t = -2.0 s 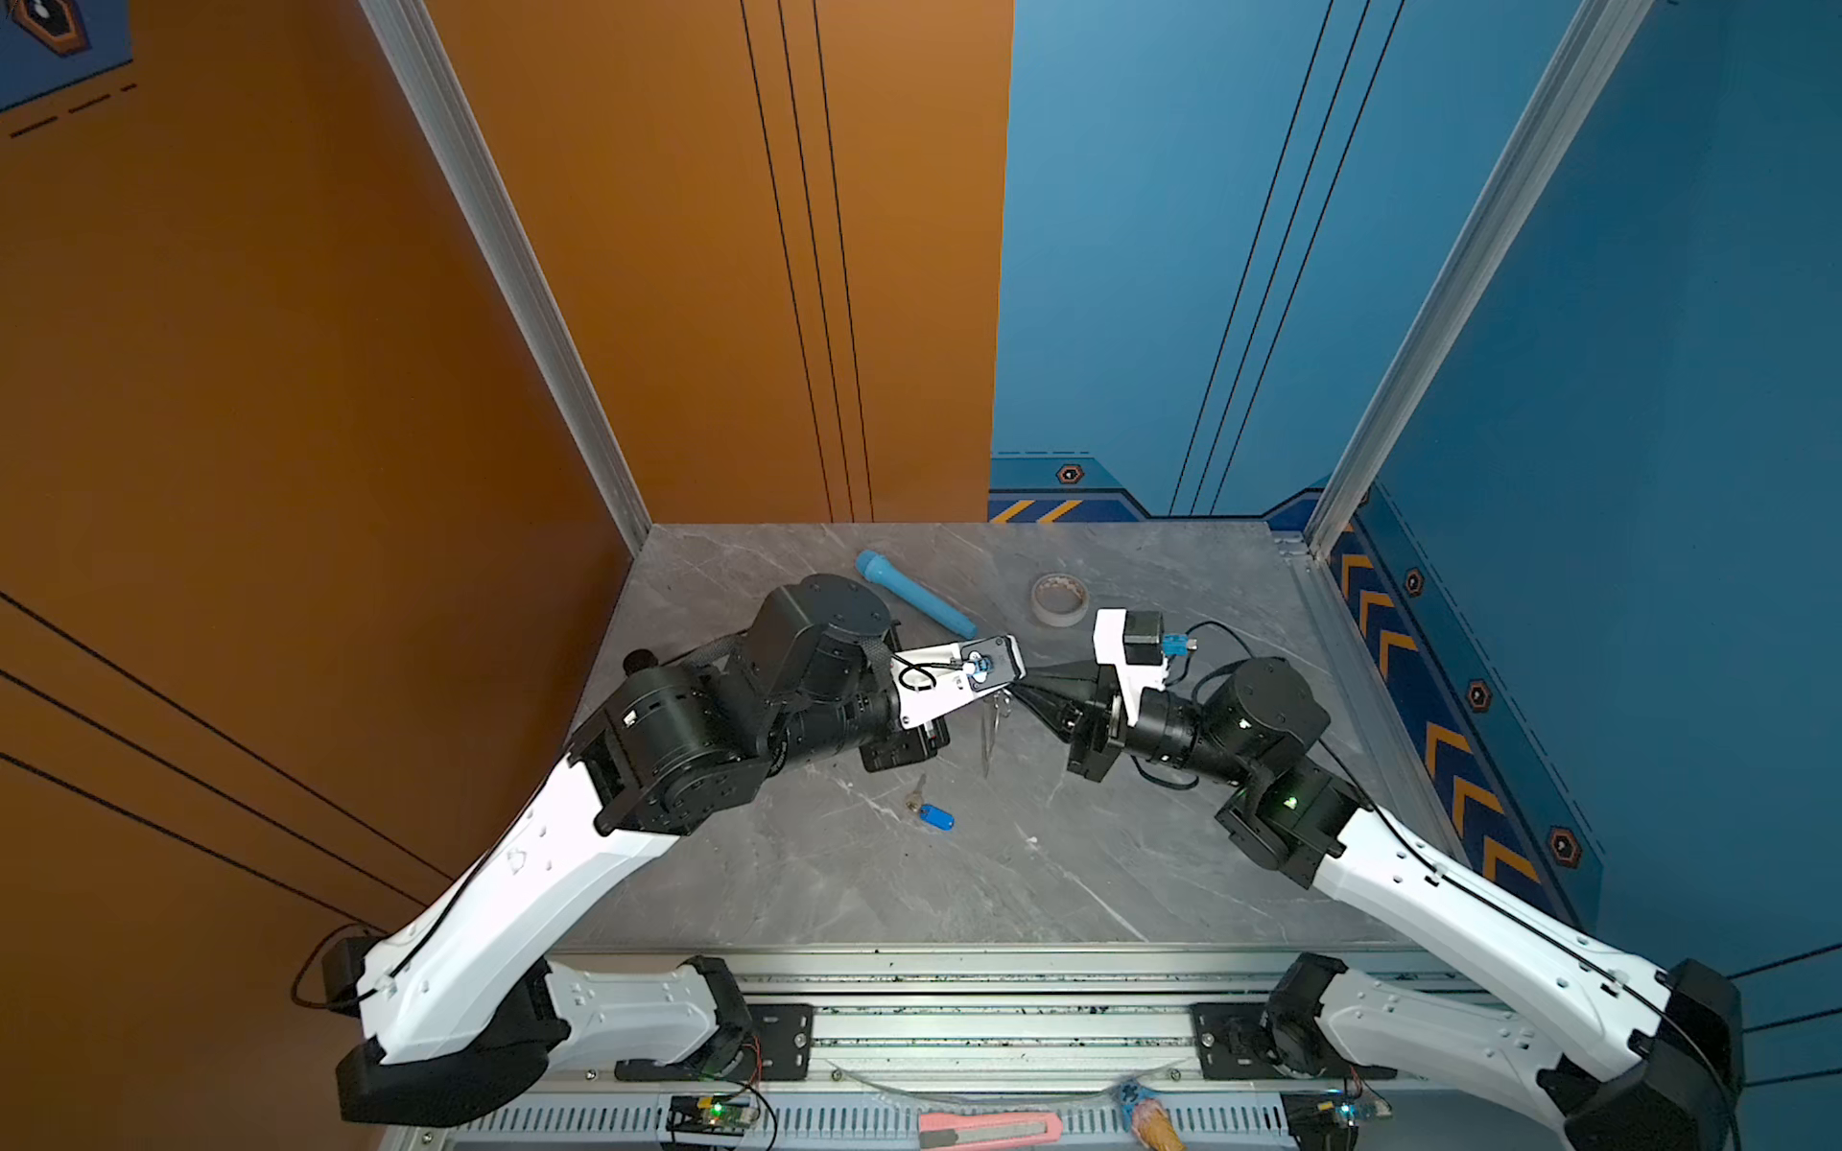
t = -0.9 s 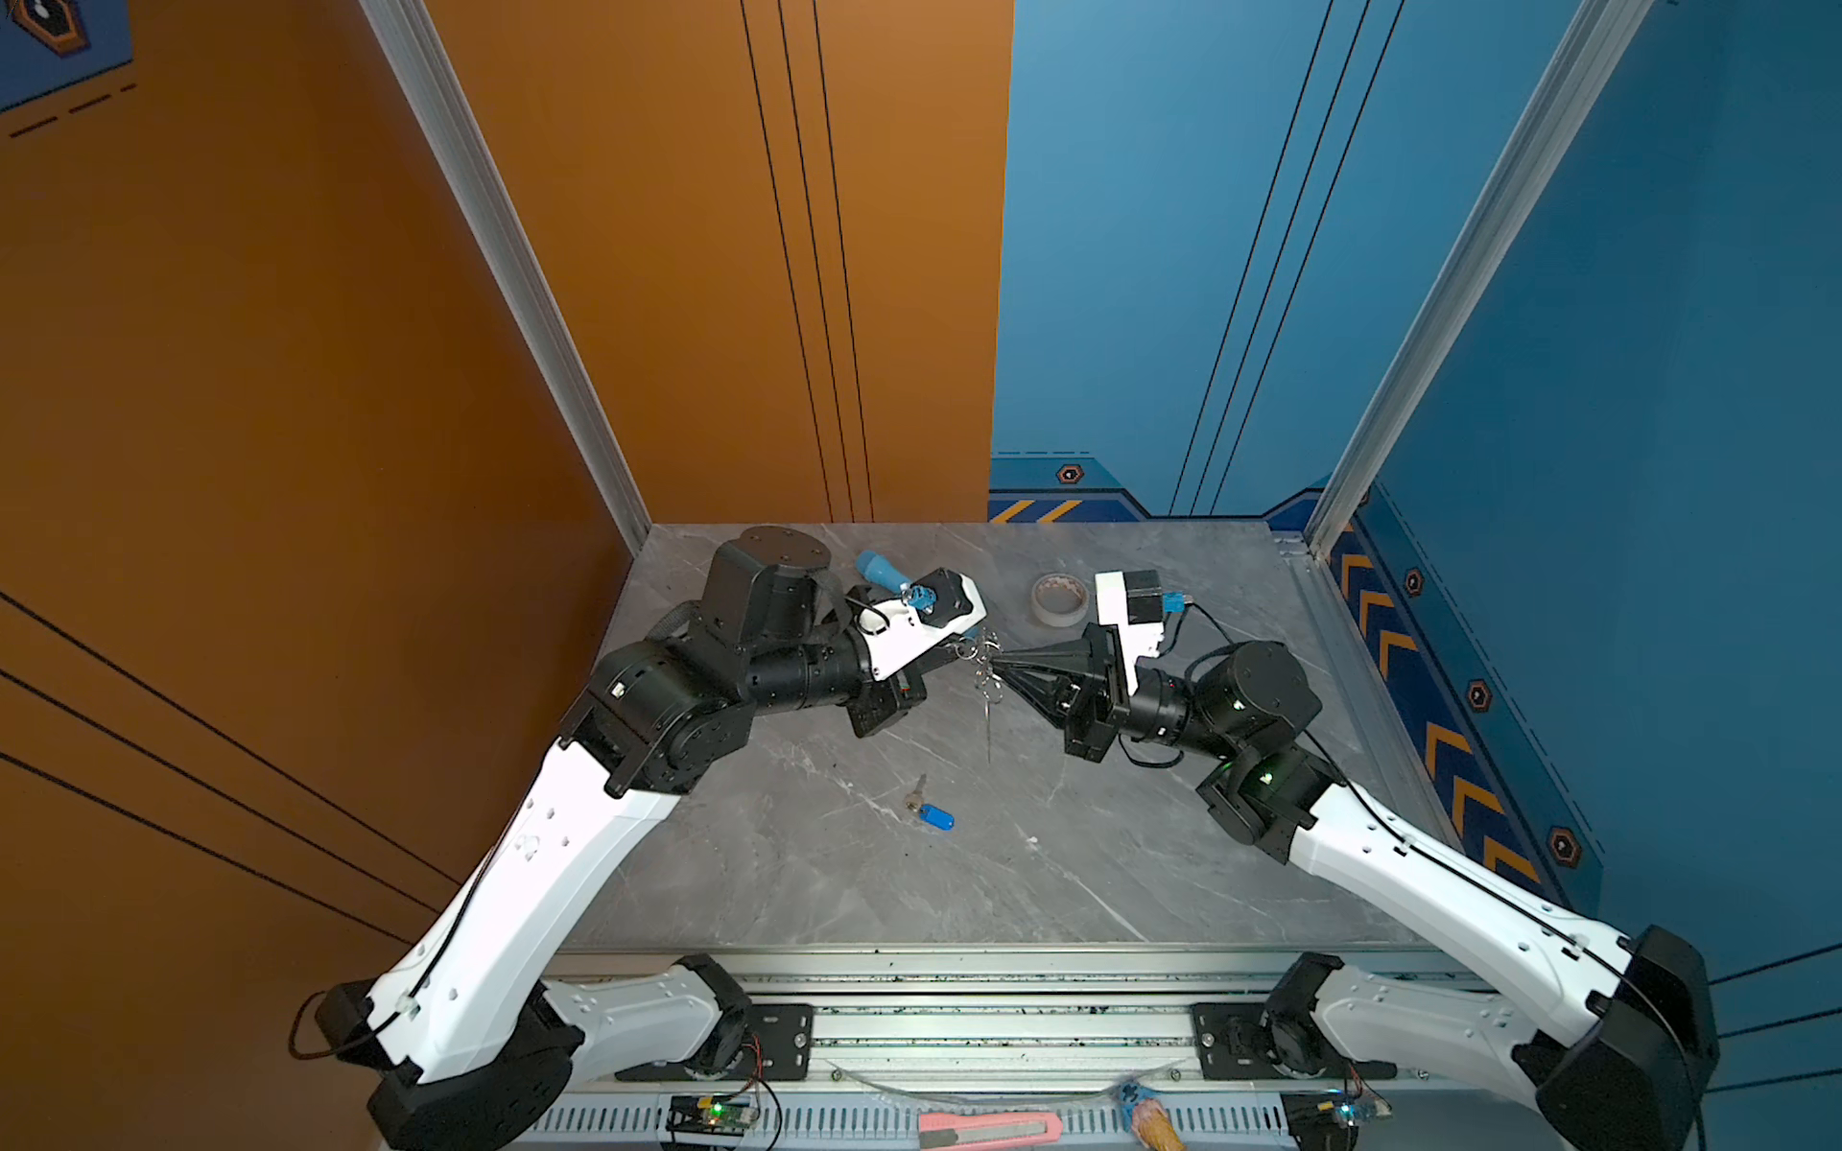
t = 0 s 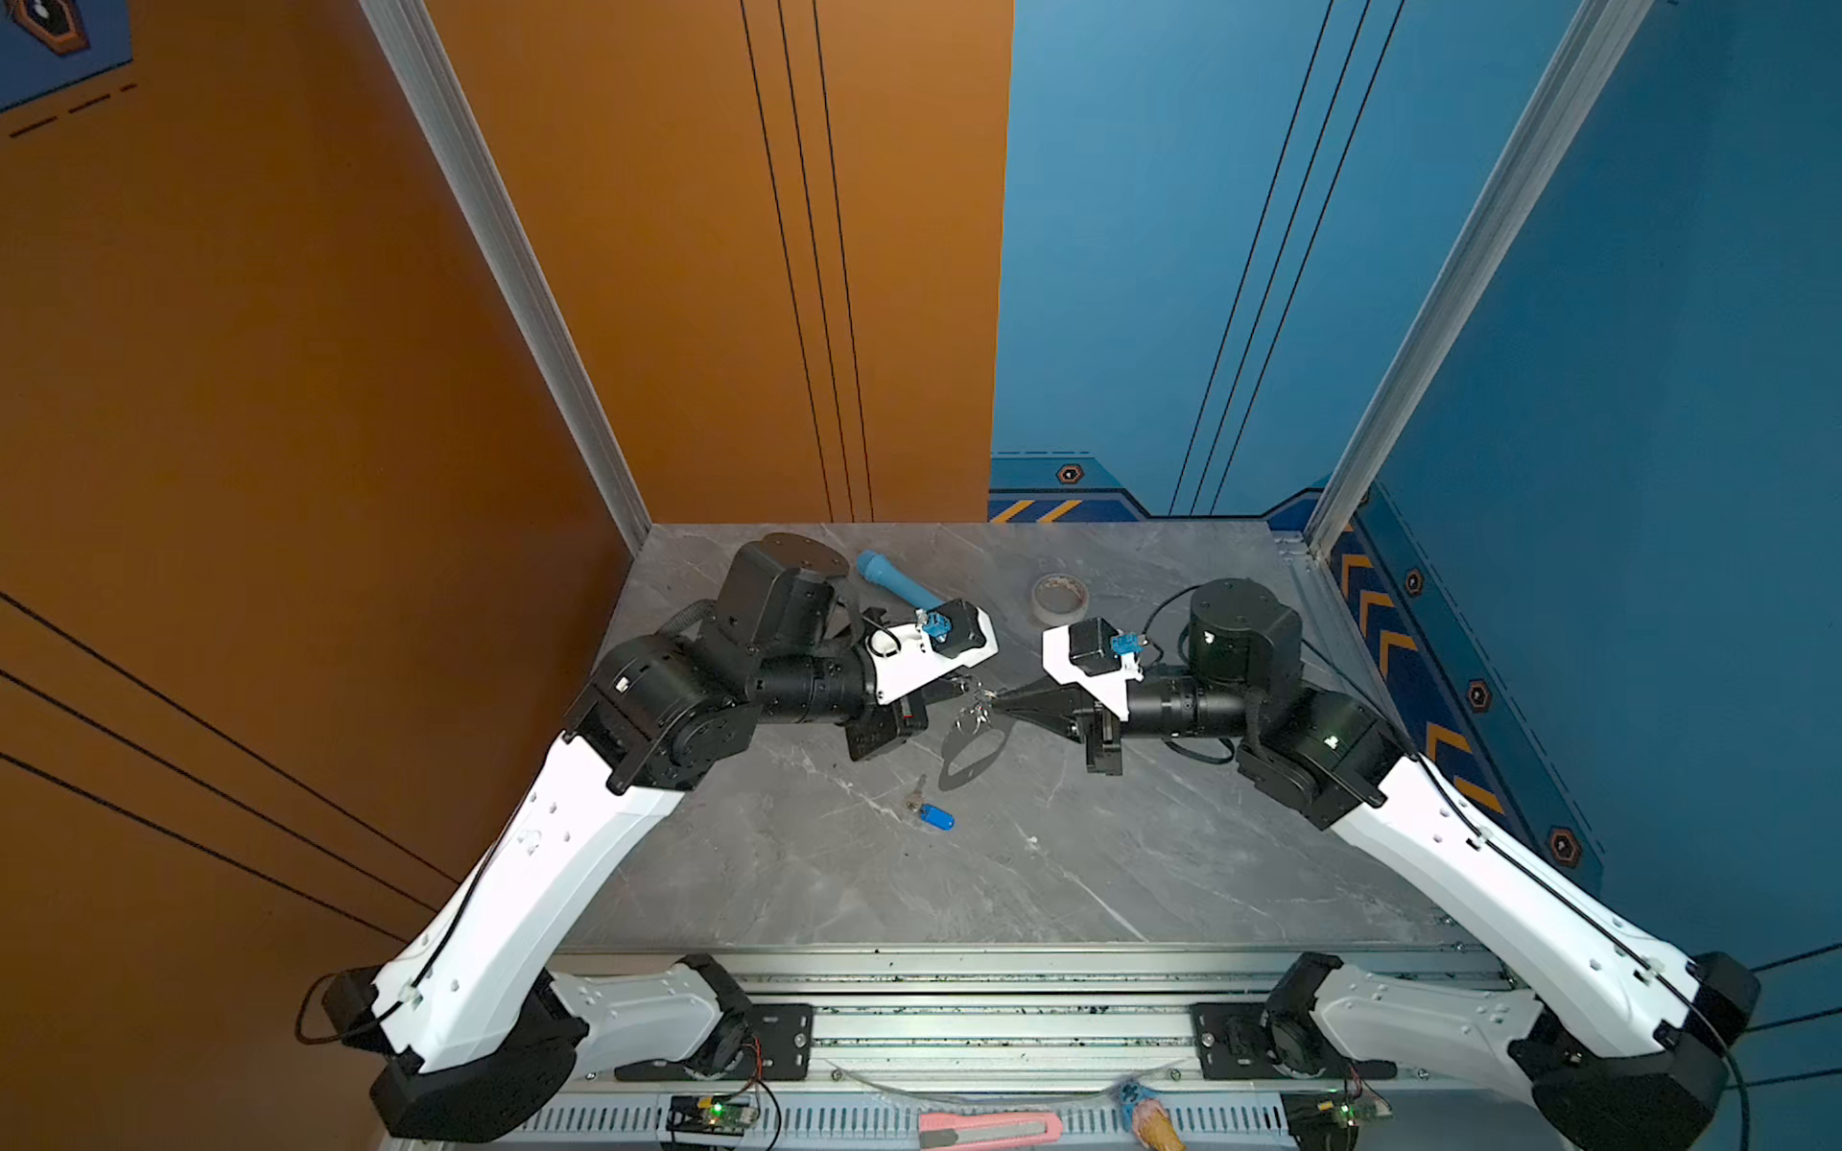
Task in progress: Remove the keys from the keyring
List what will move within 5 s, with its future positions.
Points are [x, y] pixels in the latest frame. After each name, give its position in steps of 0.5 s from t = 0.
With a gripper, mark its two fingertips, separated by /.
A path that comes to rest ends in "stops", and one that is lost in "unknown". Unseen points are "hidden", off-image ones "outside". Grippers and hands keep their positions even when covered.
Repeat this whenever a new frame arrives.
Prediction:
metal keyring plate with small rings: [973, 740] [958, 751] [968, 724] [978, 698] [978, 688] [963, 704] [947, 719] [950, 714] [953, 702] [961, 711] hidden
robot's right gripper: [994, 708]/[994, 707] [983, 719]/[983, 719] [995, 719]/[995, 716] [1055, 672]/[1073, 635] [998, 735]/[1009, 702] [975, 691]/[989, 668] [970, 682]/[979, 666] stops

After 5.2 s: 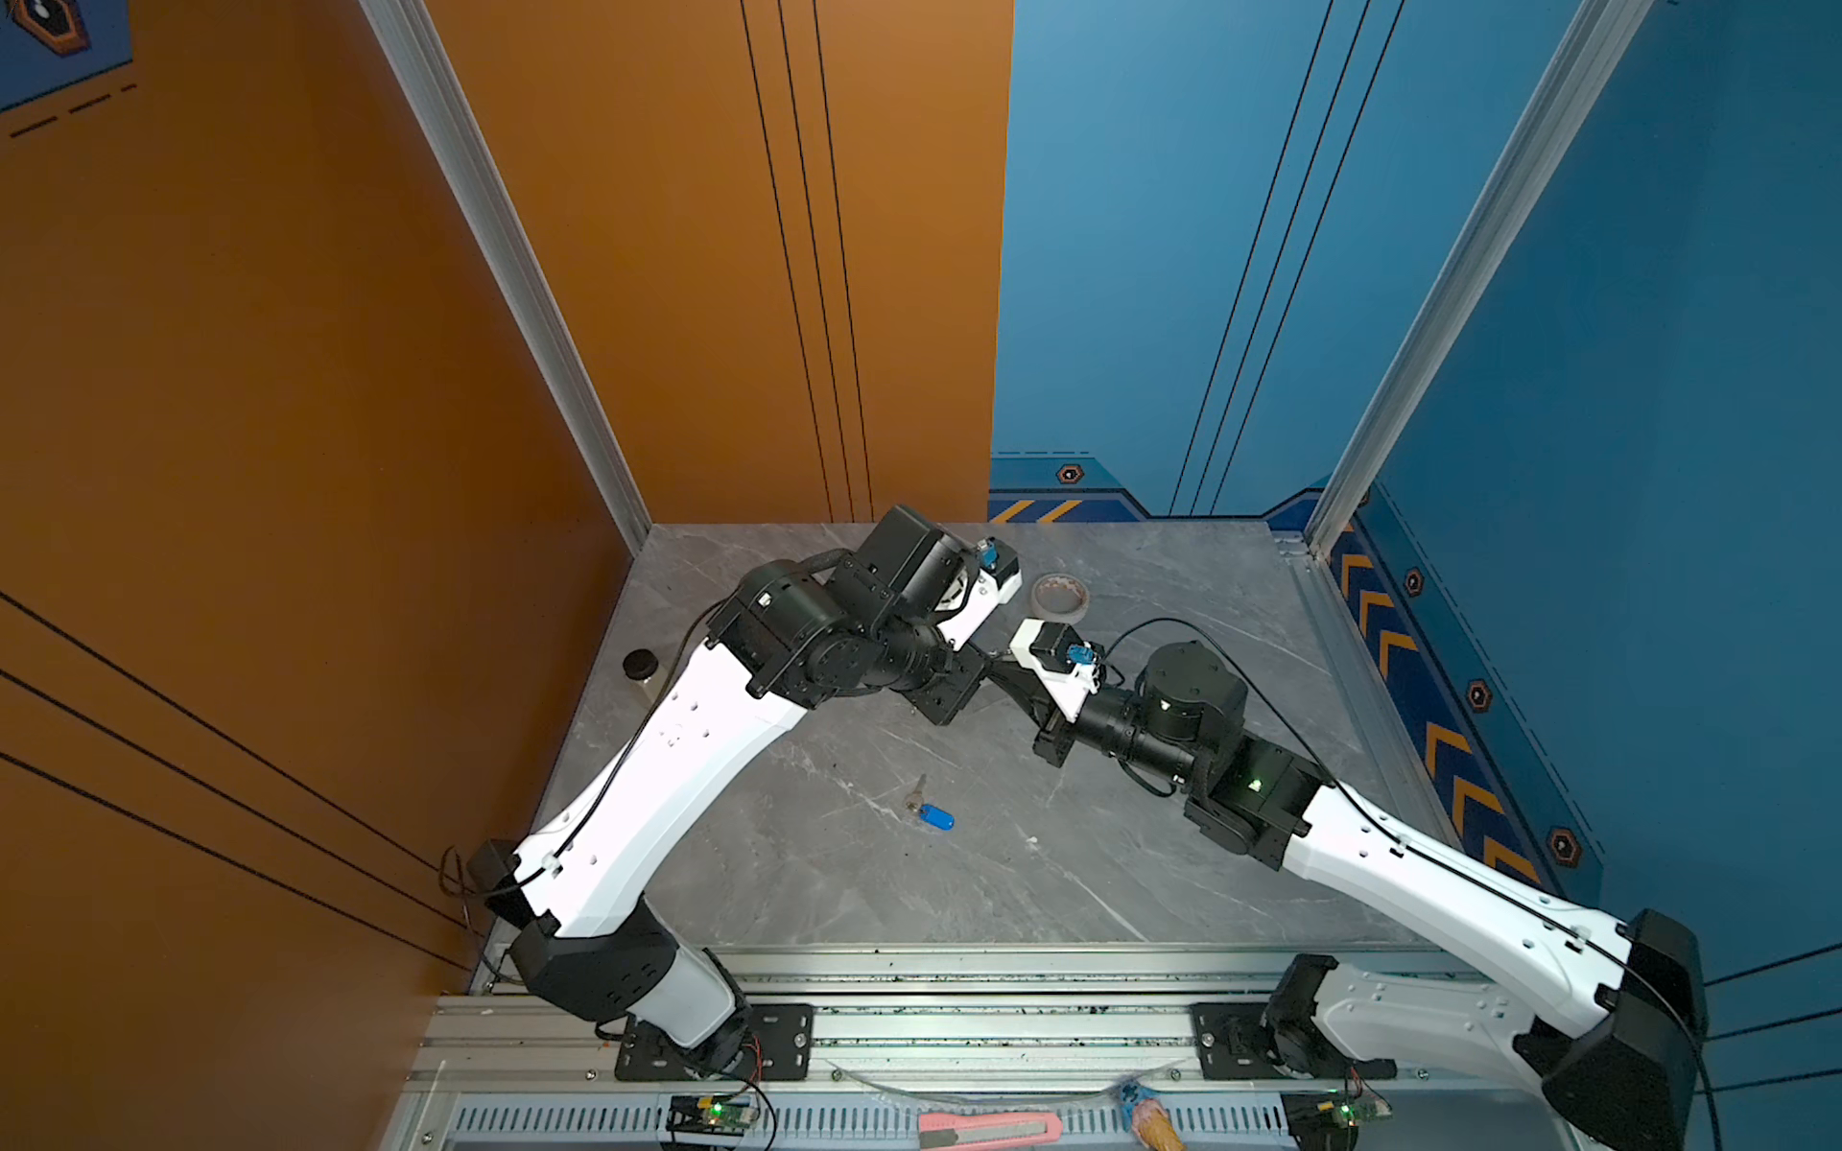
robot's left gripper: [972, 673]/[974, 675] [971, 672]/[973, 673] [971, 673]/[972, 674] [969, 679]/[971, 680] [966, 689]/[968, 691] [981, 695]/[984, 696] [987, 700]/[989, 702] [997, 703]/[999, 703] [1004, 700]/[1007, 701] [996, 692]/[998, 692] [982, 689]/[985, 690]
robot's right gripper: [984, 668]/[985, 666] [978, 684]/[988, 666] [966, 698]/[980, 670] [964, 689]/[977, 666] [971, 682]/[982, 662] [973, 696]/[985, 675] [975, 709]/[989, 684] [997, 694]/[1010, 677] [1009, 690]/[1011, 688] stops

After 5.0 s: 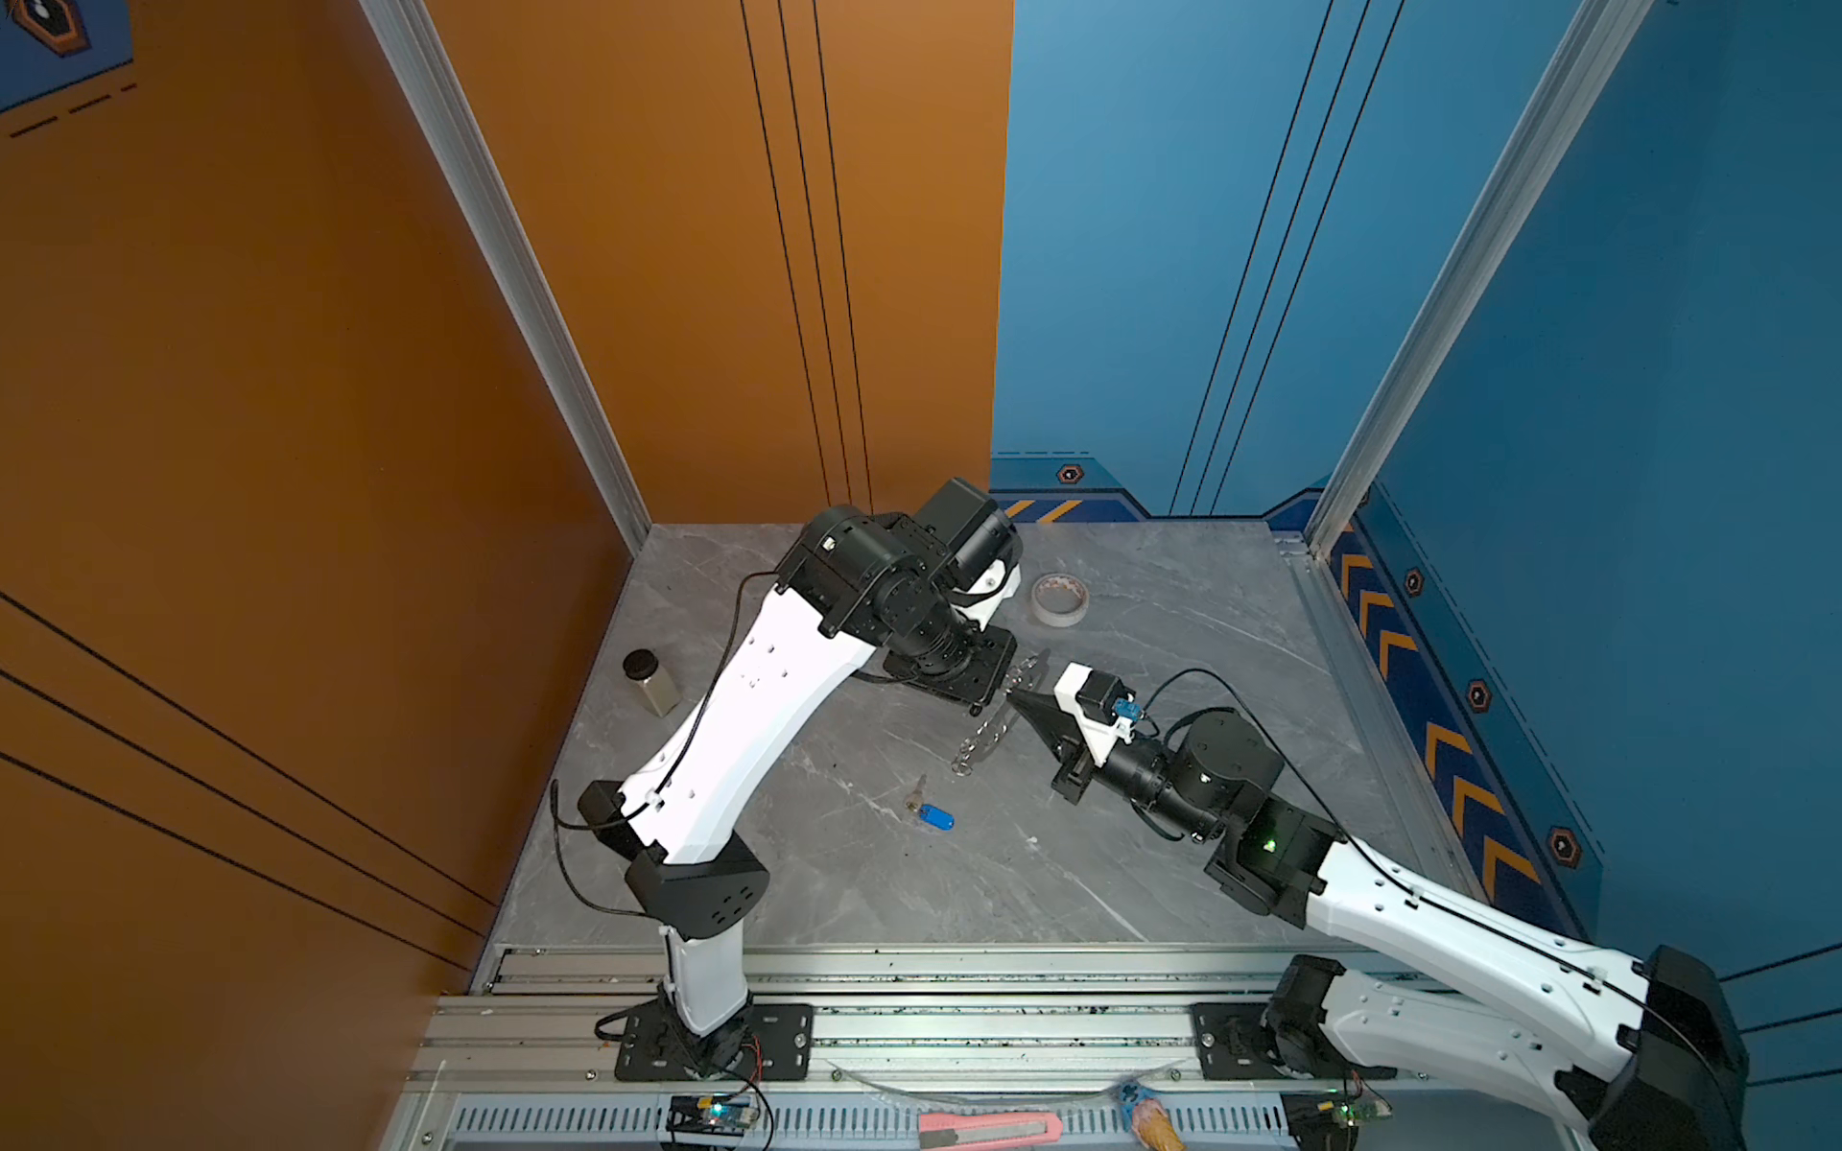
metal keyring plate with small rings: [996, 716] [991, 703] [979, 693] [959, 690] [951, 681] [954, 701] [939, 697] [950, 695] [954, 693] [948, 691] [962, 681]
key with black tag: [976, 705] [972, 693] [968, 683] [961, 681] [951, 683] [946, 684] [940, 687] [937, 689] [928, 684] [919, 682] [900, 685]
robot's left gripper: [983, 689]/[986, 690] [981, 687]/[983, 688] [978, 666]/[980, 667] [966, 665]/[968, 665] [960, 670]/[962, 670] [953, 669]/[955, 670] [946, 673]/[949, 674] [945, 674]/[947, 675] [943, 672]/[945, 673] [922, 665]/[924, 665] [893, 665]/[895, 665]
robot's right gripper: [1010, 696]/[1010, 695] [1011, 688]/[1011, 687] [1003, 661]/[1012, 653] [990, 685]/[1001, 670] [959, 698]/[969, 681] [956, 683]/[966, 667] [949, 680]/[960, 662] [944, 669]/[953, 655] [948, 659]/[949, 659] [950, 658]/[950, 658] [962, 641]/[963, 641]

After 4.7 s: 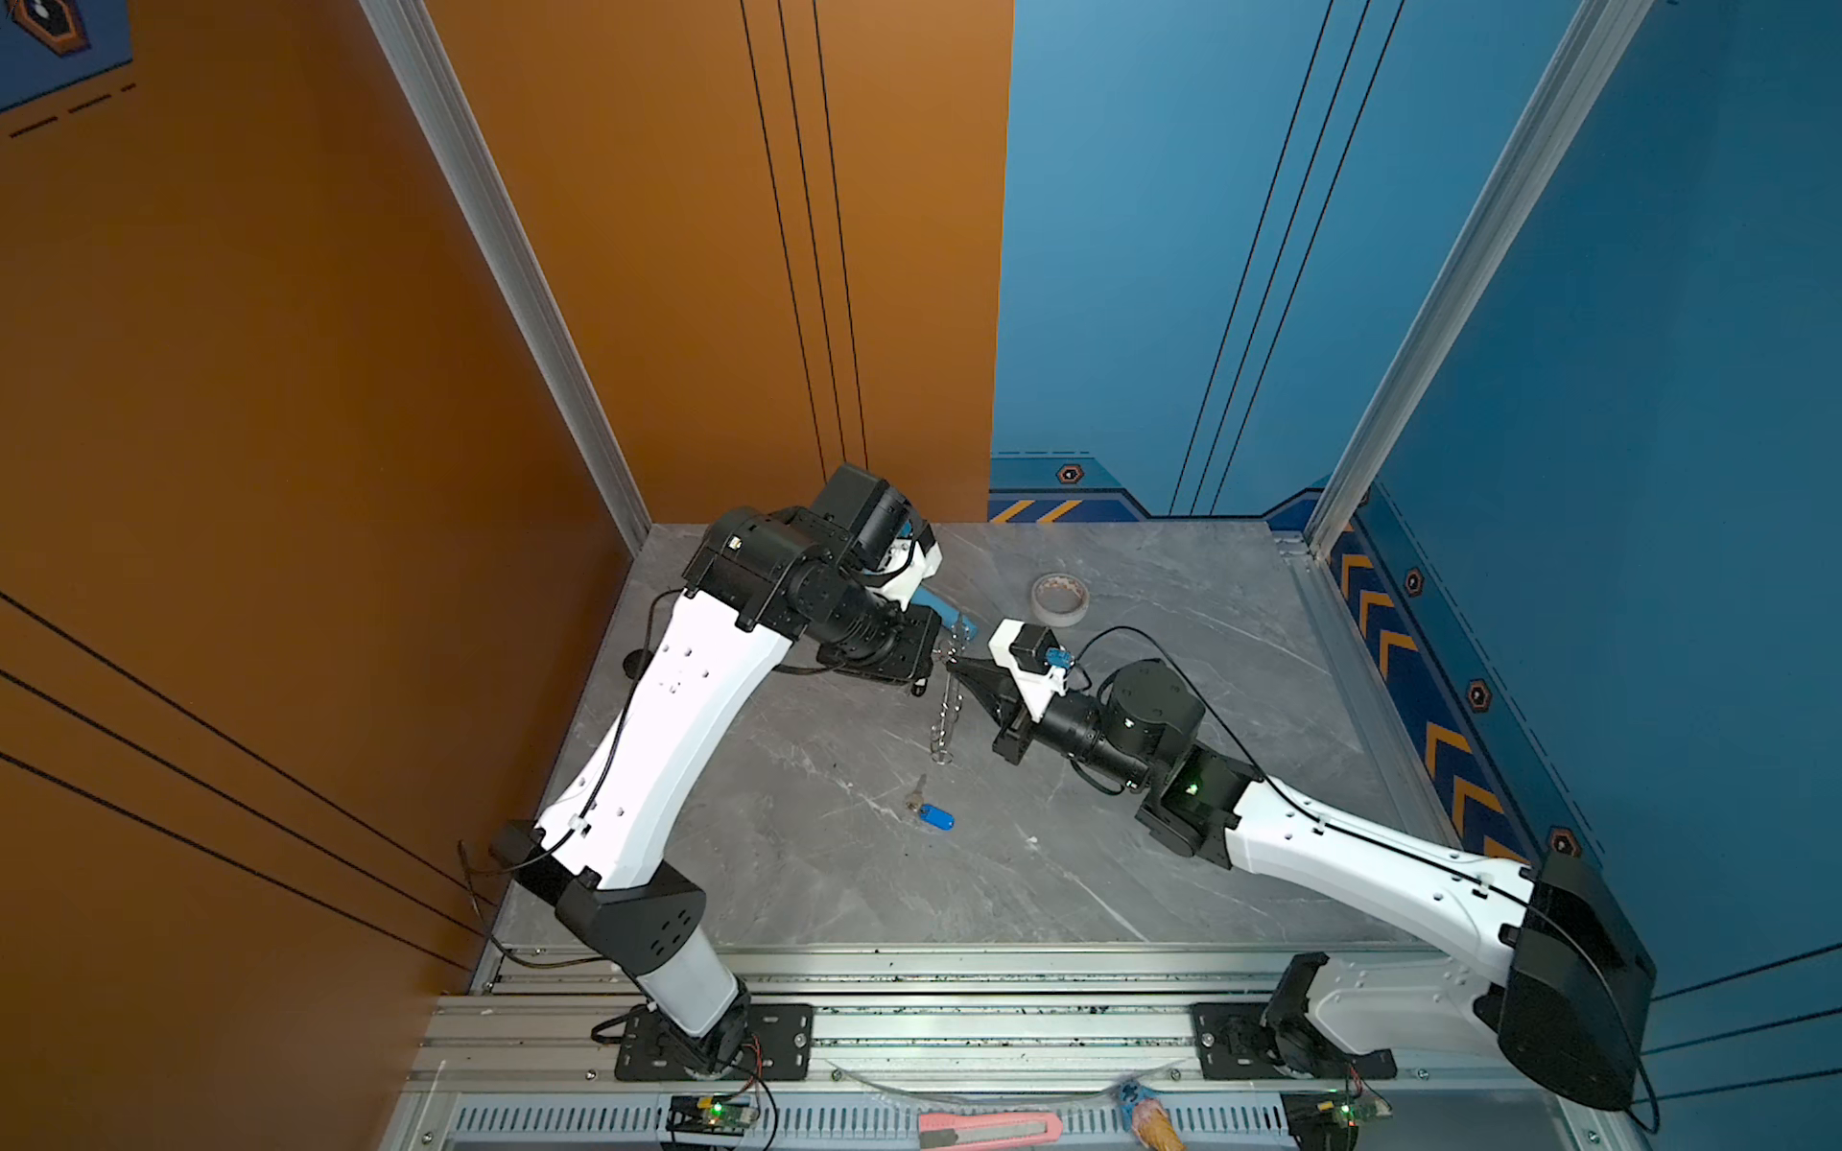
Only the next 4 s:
metal keyring plate with small rings: [950, 691] [973, 673] [1027, 722] [1042, 757] [1037, 764] [1029, 758] stops
key with black tag: [918, 685] [884, 685] [912, 817] [929, 813] stops
robot's left gripper: [923, 669]/[925, 669] [889, 675]/[891, 675] [915, 803]/[917, 803] [931, 807]/[952, 805] [909, 743]/[954, 738] [860, 726]/[927, 725] [753, 724]/[823, 726] [716, 705]/[784, 702] unknown
robot's right gripper: [951, 662]/[952, 661] [969, 635]/[969, 634] [1025, 702]/[1025, 701] [1053, 742]/[1054, 742] [1047, 732]/[1047, 731] [1023, 724]/[1033, 715] [1103, 691]/[1159, 670] [1185, 679]/[1254, 679] unknown

